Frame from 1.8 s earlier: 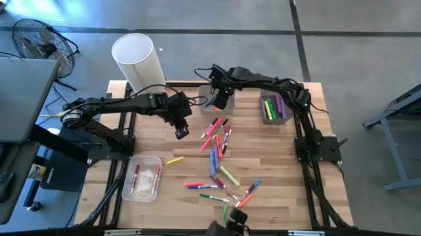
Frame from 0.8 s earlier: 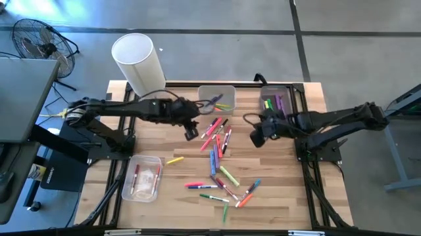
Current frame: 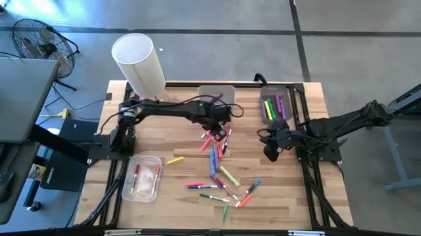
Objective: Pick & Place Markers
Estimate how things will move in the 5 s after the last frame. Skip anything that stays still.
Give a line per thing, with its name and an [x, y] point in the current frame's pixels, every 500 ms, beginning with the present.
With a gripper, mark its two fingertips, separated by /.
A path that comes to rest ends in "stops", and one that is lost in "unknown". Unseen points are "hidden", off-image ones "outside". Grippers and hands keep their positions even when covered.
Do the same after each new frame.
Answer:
pink highlighter: [214, 127] [214, 127] [214, 129] [214, 130] [213, 128] [214, 130] [215, 129] [216, 129] [221, 128] [243, 122] [256, 119]
white pen with black cap: [227, 142] [227, 142] [230, 142] [239, 144] [249, 144] [258, 144] [267, 142] [275, 140] [282, 138] [285, 135] [285, 135]
white pen with purple cap: [209, 128] [209, 128] [205, 128] [200, 123] stops
white pen with red cap: [226, 138] [226, 138] [228, 138] [231, 138] [236, 139] [239, 140] [243, 141] stops
white pen with brown cap: [220, 129] [220, 129] hidden [224, 135] [224, 135] [223, 136] [223, 136] [226, 138] [228, 140] stops
red marker: [219, 146] [219, 146] [222, 147] [226, 149] [226, 149] [226, 149] [226, 149] [229, 149] [233, 149] [237, 150] [238, 150]
robot's left gripper: [212, 124]/[216, 129] [211, 126]/[215, 130] [212, 128]/[216, 132] [215, 129]/[216, 130] [228, 122]/[228, 122] [223, 125]/[224, 125] [215, 126]/[218, 130] [213, 133]/[215, 136] [216, 133]/[217, 135] [240, 126]/[241, 127] [253, 129]/[254, 131]
robot's right gripper: [260, 141]/[260, 141] [259, 142]/[259, 142] [259, 141]/[259, 141] [259, 140]/[259, 140] [259, 132]/[260, 131] [261, 130]/[263, 127] [259, 132]/[261, 129] [259, 133]/[261, 130] [259, 133]/[261, 129] [256, 130]/[257, 126] [255, 126]/[255, 123]

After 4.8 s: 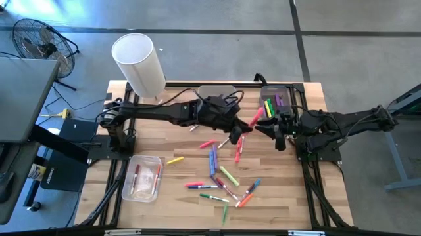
pink highlighter: [255, 119] [257, 121] [256, 123] [255, 118] [255, 117] [255, 118] [256, 121] [260, 112] [265, 103] [267, 105] [267, 110]
robot's left gripper: [251, 127]/[252, 129] [253, 129]/[254, 130] [253, 128]/[254, 129] [253, 126]/[254, 128] [253, 127]/[254, 129] [253, 131]/[254, 133] [253, 134]/[254, 135] [252, 127]/[256, 134] [237, 104]/[243, 111] [211, 82]/[217, 89] [207, 78]/[211, 86]
robot's right gripper: [255, 128]/[255, 124] [255, 124]/[255, 120] [255, 130]/[255, 125] [256, 132]/[255, 128] [255, 122]/[256, 119] [257, 115]/[257, 111] [257, 115]/[257, 112] [256, 118]/[256, 116] [262, 102]/[264, 101] [275, 92]/[277, 92] [270, 103]/[273, 103]

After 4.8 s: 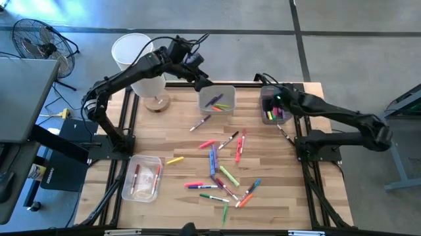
white pen with black cap: [285, 135] [285, 135] [285, 135] [285, 135] [285, 135] [285, 135] [285, 135] [285, 135] [270, 138] [254, 141] [237, 134]
robot's left gripper: [209, 78]/[214, 85] [205, 81]/[209, 89] [203, 87]/[209, 94] [207, 106]/[215, 113] [202, 111]/[210, 119] [195, 112]/[203, 121] [195, 112]/[203, 121] [198, 111]/[206, 120] [193, 117]/[199, 127] [174, 130]/[180, 139] [197, 125]/[201, 134]
robot's right gripper: [274, 98]/[275, 97] [270, 103]/[274, 102] [267, 103]/[271, 102] [270, 117]/[272, 115] [265, 139]/[265, 139] [276, 138]/[276, 138] [283, 135]/[288, 132] [279, 138]/[284, 136] [266, 150]/[267, 149] [255, 154]/[255, 154] [236, 135]/[236, 135]

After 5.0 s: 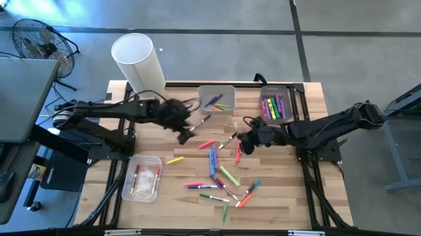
white pen with black cap: [238, 136] [228, 115] [219, 111] [217, 109] [207, 116] [177, 132] [152, 156] [144, 175] [147, 174] [152, 178] [153, 180]
robot's left gripper: [192, 126]/[197, 135] [218, 113]/[217, 124] [222, 114]/[221, 124] [223, 117]/[222, 122] [221, 122]/[221, 124] [181, 125]/[182, 126] [149, 173]/[150, 174] [140, 182]/[141, 183] [140, 181]/[144, 183] [151, 171]/[153, 173] [176, 168]/[176, 168]
robot's right gripper: [237, 137]/[237, 137] [228, 112]/[228, 111] [217, 111]/[218, 110] [217, 109]/[217, 108] [218, 112]/[220, 109] [244, 123]/[248, 119] [239, 134]/[242, 130] [235, 134]/[236, 130] [235, 138]/[237, 135] [236, 138]/[238, 134] [229, 141]/[230, 141]

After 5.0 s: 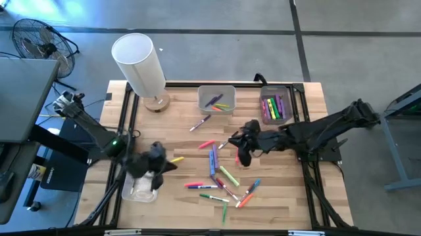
light green highlighter: [230, 176] [230, 176] [230, 176] [230, 176] [230, 176] [231, 174] hidden hidden hidden [267, 109] [267, 108]
robot's left gripper: [177, 167]/[177, 167] [184, 156]/[184, 157] [183, 157]/[183, 157] [183, 158]/[183, 158] [183, 158]/[183, 158] [183, 158]/[183, 158] [184, 156]/[184, 156] [185, 148]/[185, 148] [191, 138]/[191, 138] [195, 141]/[195, 141] [193, 138]/[196, 141]
robot's right gripper: [228, 142]/[229, 141] [228, 156]/[229, 156] [226, 171]/[229, 166] [223, 175]/[226, 169] [224, 177]/[227, 172] [224, 174]/[225, 172] [234, 149]/[236, 148] [262, 106]/[264, 105] [269, 95]/[271, 95] [272, 97]/[272, 97] [266, 94]/[266, 94]

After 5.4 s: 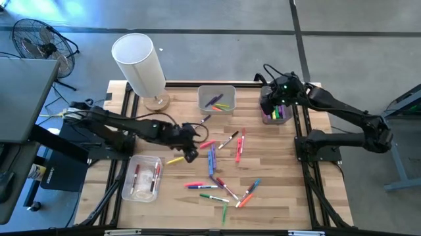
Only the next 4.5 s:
short yellow marker: [175, 160] [175, 160] [175, 160] [174, 161] hidden hidden hidden hidden [222, 102] [222, 102]
robot's left gripper: [193, 144]/[196, 149] [182, 152]/[185, 158] [177, 156]/[179, 162] [179, 158]/[180, 160] [195, 142]/[196, 144] [216, 92]/[217, 94] [219, 98]/[219, 99] [221, 98]/[222, 101] [224, 91]/[225, 94] [224, 109]/[224, 110]

